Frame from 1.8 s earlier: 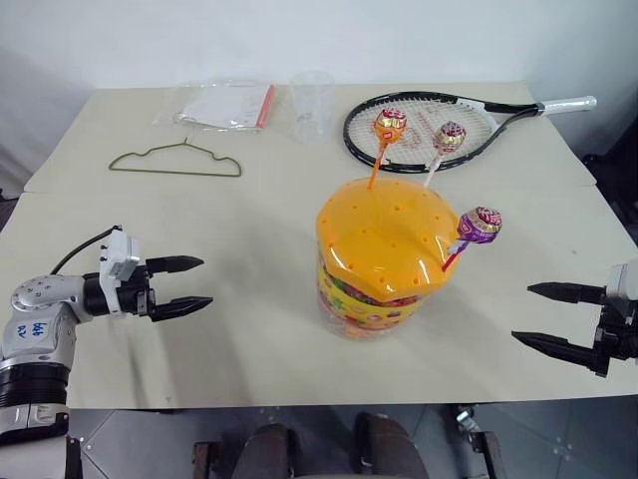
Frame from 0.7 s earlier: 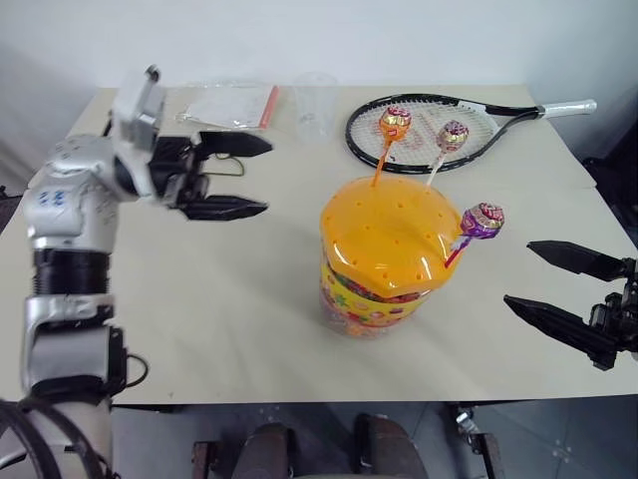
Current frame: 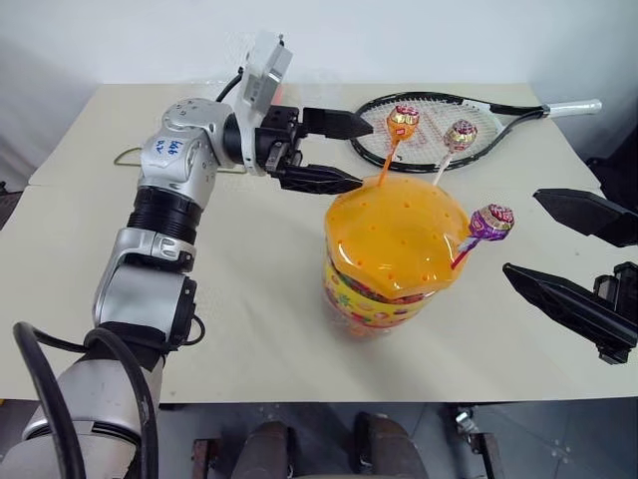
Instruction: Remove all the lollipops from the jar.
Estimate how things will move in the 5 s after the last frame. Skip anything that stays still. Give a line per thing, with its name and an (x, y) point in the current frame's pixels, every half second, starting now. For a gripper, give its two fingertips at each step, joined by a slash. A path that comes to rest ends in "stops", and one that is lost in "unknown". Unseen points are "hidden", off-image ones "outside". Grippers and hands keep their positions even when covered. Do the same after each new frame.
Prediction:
orange lollipop: (398, 137) (398, 137) (407, 96) (367, 72) (228, 160) (173, 254) stops
purple lollipop with red stick: (486, 231) (486, 231) (486, 231) (482, 230) (486, 230) (486, 230) (485, 228) (484, 227) (486, 227) (488, 226) (535, 179)
left gripper: (374, 130)/(363, 183) (390, 135)/(390, 170) (416, 95)/(419, 111) (377, 69)/(380, 77) (233, 159)/(235, 164) (180, 250)/(179, 257) (212, 209)/(210, 232) (243, 168)/(241, 207) (250, 158)/(246, 206) (240, 171)/(231, 220) (256, 169)/(241, 224)
right gripper: (532, 195)/(502, 266) (549, 214)/(513, 282) (565, 226)/(525, 294) (558, 248)/(523, 321) (549, 265)/(526, 346) (536, 249)/(518, 320) (523, 239)/(500, 310) (509, 229)/(482, 300) (475, 209)/(449, 279) (442, 211)/(431, 246) (479, 175)/(475, 186)

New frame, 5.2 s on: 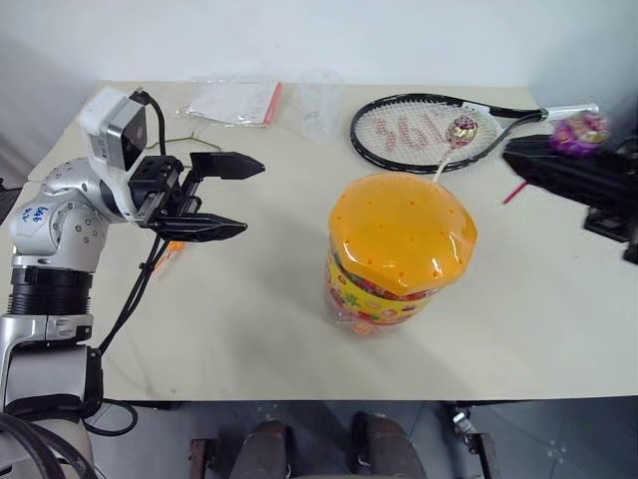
purple lollipop with red stick: (566, 148) (575, 239) (546, 264) (513, 249) (505, 245) (502, 243) stops
pink and gold lollipop with white stick: (458, 142) (455, 142) (455, 142) (455, 142) (452, 141) (447, 140) (460, 123) (519, 42) (618, 242) (589, 277) (555, 275)
left gripper: (265, 169)/(248, 227) (263, 171)/(244, 233) (259, 171)/(241, 235) (253, 167)/(236, 233) (252, 169)/(236, 235) (251, 173)/(235, 239) (242, 177)/(226, 246) (248, 171)/(232, 241) (253, 174)/(238, 237) (249, 194)/(235, 255) (230, 204)/(228, 253)
right gripper: (506, 143)/(501, 155) (542, 235)/(538, 241) (554, 263)/(537, 274) (571, 254)/(535, 276) (531, 205)/(497, 238) (442, 148)/(423, 188) (428, 114)/(423, 132) (485, 34)/(473, 56) (592, 241)/(587, 244) (572, 273)/(567, 277) (551, 255)/(535, 284)

